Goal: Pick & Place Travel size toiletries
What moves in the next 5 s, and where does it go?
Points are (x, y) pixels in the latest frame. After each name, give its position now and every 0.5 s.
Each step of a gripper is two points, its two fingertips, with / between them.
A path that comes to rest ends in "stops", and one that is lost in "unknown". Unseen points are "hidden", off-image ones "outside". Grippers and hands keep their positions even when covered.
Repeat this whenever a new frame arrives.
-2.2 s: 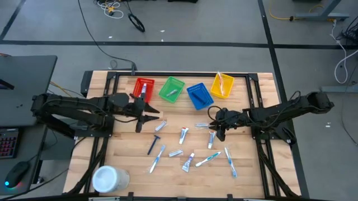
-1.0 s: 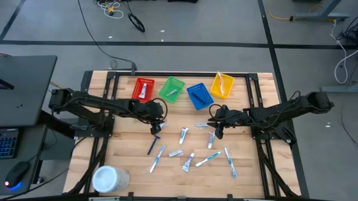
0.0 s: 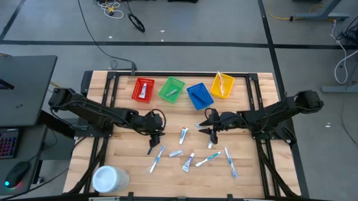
robot's left gripper: (164, 129)/(165, 134) (168, 131)/(169, 135) (169, 127)/(170, 131) (169, 127)/(170, 131) (169, 127)/(170, 131) (169, 128)/(171, 132) (169, 129)/(171, 133) (176, 130)/(177, 136) (177, 132)/(178, 138) stops
robot's right gripper: (199, 131)/(199, 125) (192, 133)/(193, 128) (188, 133)/(188, 127) (188, 134)/(188, 128) (184, 139)/(184, 133) (180, 139)/(180, 133) (178, 131)/(179, 124) (202, 133)/(204, 127) (211, 130)/(213, 124) (211, 127)/(213, 121) (211, 127)/(213, 121)

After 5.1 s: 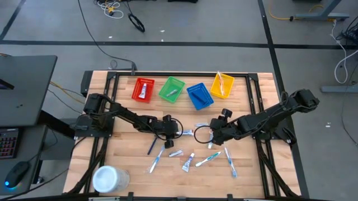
white and blue toothpaste tube: (185, 133) (181, 129) (165, 107) (148, 90) hidden hidden hidden (140, 91) stops
robot's left gripper: (178, 134)/(178, 136) (174, 128)/(175, 130) (158, 109)/(159, 111) (144, 93)/(146, 95) (140, 92)/(142, 93) (139, 91)/(142, 93) (141, 92)/(145, 95) (150, 98)/(153, 102) (157, 106)/(158, 111) (159, 107)/(160, 112) (161, 107)/(162, 112)
robot's right gripper: (211, 127)/(213, 121) (211, 127)/(213, 121) (211, 127)/(213, 121) (211, 127)/(213, 121) (210, 127)/(212, 121) (210, 128)/(212, 122) (207, 129)/(210, 124) (203, 134)/(204, 126) stops

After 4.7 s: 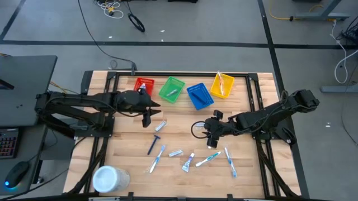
robot's left gripper: (160, 106)/(161, 112) (162, 109)/(163, 114) (164, 109)/(164, 114) (165, 114)/(166, 119) (163, 120)/(165, 125) (160, 124)/(162, 128) (160, 125)/(162, 128) (163, 124)/(164, 126) (176, 96)/(177, 98) (173, 87)/(174, 89) (172, 90)/(173, 92)

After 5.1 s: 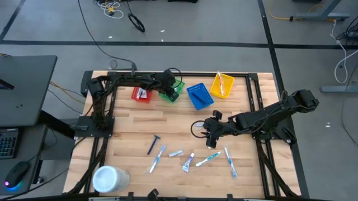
dark blue razor: (154, 145) (154, 145) (154, 145) (154, 145) hidden hidden hidden hidden hidden hidden (178, 121)
robot's left gripper: (171, 91)/(173, 92) (171, 90)/(174, 93) (173, 88)/(176, 91) (171, 99)/(173, 103) (167, 120)/(169, 125) (154, 136)/(157, 139) (152, 140)/(155, 143) (154, 142)/(156, 146) (156, 144)/(158, 146) (165, 134)/(166, 135) (180, 119)/(181, 121)
robot's right gripper: (201, 133)/(203, 125) (202, 133)/(203, 126) (203, 135)/(205, 128) (207, 139)/(208, 132) (208, 139)/(209, 132) (208, 139)/(208, 132) (204, 140)/(204, 132) (204, 139)/(204, 132) (204, 139)/(204, 132) (199, 136)/(200, 129) (187, 124)/(189, 117)

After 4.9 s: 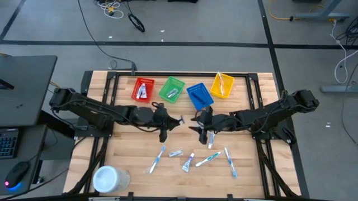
dark blue razor: (177, 122) (180, 116) (181, 115) (182, 113) (191, 104) (201, 92) hidden hidden (199, 98) stops
robot's left gripper: (180, 122)/(180, 123) (184, 115)/(184, 117) (184, 114)/(184, 116) (183, 113)/(183, 116) (181, 109)/(182, 114) (178, 107)/(180, 112) (178, 107)/(180, 112) (178, 107)/(180, 112) (178, 107)/(180, 112) (173, 112)/(175, 117) (173, 112)/(175, 117)
robot's right gripper: (189, 127)/(191, 119) (179, 123)/(179, 115) (176, 119)/(176, 115) (177, 116)/(177, 115) (181, 109)/(181, 108) (197, 93)/(197, 92) (199, 93)/(199, 93) (198, 98)/(200, 96) (196, 101)/(199, 98) (196, 108)/(198, 104) (205, 134)/(207, 129)

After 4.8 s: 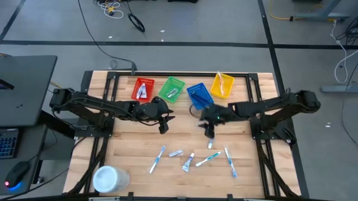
wrapped blue and white toothbrush: (231, 162) (231, 162) (231, 162) (231, 162) (231, 162) hidden hidden hidden (224, 90) (223, 82) (222, 83)
robot's right gripper: (199, 125)/(200, 120) (217, 148)/(220, 144) (229, 160)/(234, 157) (229, 160)/(234, 157) (227, 157)/(231, 155) (230, 153)/(231, 152) (225, 119)/(226, 119) (224, 101)/(224, 100) (221, 87)/(222, 87) (224, 74)/(225, 74) (220, 77)/(220, 76)

